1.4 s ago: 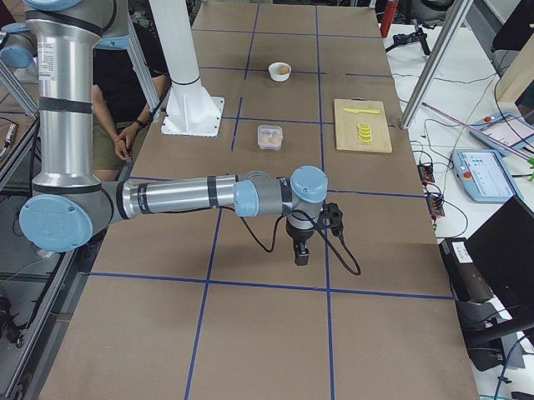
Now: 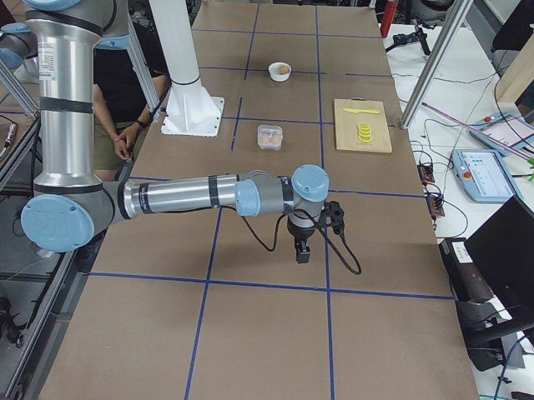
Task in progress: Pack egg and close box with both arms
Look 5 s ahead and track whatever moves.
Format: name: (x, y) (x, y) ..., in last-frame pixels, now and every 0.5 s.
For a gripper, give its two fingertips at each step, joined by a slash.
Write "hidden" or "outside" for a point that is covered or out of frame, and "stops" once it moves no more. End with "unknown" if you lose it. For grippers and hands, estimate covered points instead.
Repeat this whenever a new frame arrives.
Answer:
robot's left gripper: (303, 2)/(298, 8) (297, 22)/(290, 26) (283, 45)/(274, 51) (277, 56)/(268, 64) (280, 62)/(273, 70) (281, 65)/(274, 72) (282, 68)/(275, 76) stops

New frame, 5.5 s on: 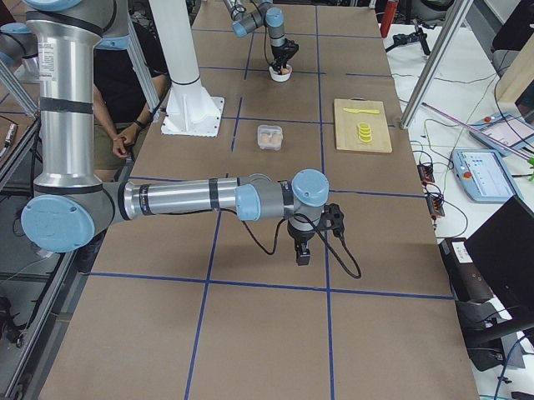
brown egg: (285, 71) (285, 69) (286, 67) (287, 69) (287, 86) (287, 102) (278, 115) (273, 122) (270, 126) (267, 130) (266, 132)
robot's left gripper: (283, 72)/(278, 77) (283, 71)/(279, 76) (284, 68)/(279, 73) (286, 63)/(282, 68) (290, 75)/(286, 80) (285, 101)/(281, 105) (274, 115)/(271, 119) (268, 122)/(266, 126) (267, 125)/(265, 129) stops

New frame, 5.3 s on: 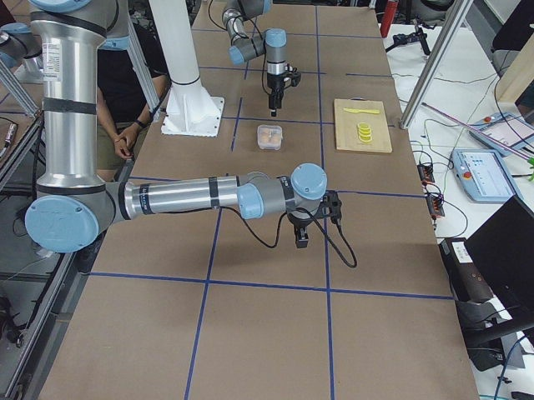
robot's left gripper: (277, 111)/(272, 118) (300, 69)/(293, 77) (313, 33)/(304, 42) (316, 26)/(306, 35) (322, 11)/(311, 19) outside outside outside outside outside outside
robot's right gripper: (295, 216)/(298, 243) (297, 174)/(296, 196) (271, 125)/(267, 143) (271, 101)/(266, 118) (295, 115)/(292, 135) (320, 177)/(322, 202) (316, 223)/(322, 252) (308, 231)/(314, 260) (306, 227)/(312, 255) stops

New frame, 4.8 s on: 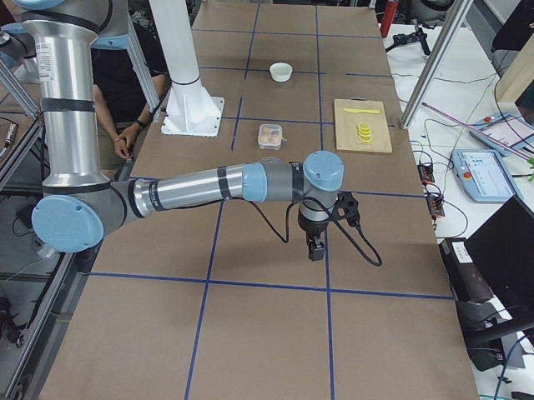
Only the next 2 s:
robot's right gripper: (305, 229)/(312, 256) (298, 233)/(304, 261) (292, 231)/(298, 259) (287, 233)/(292, 262) (285, 235)/(290, 264)

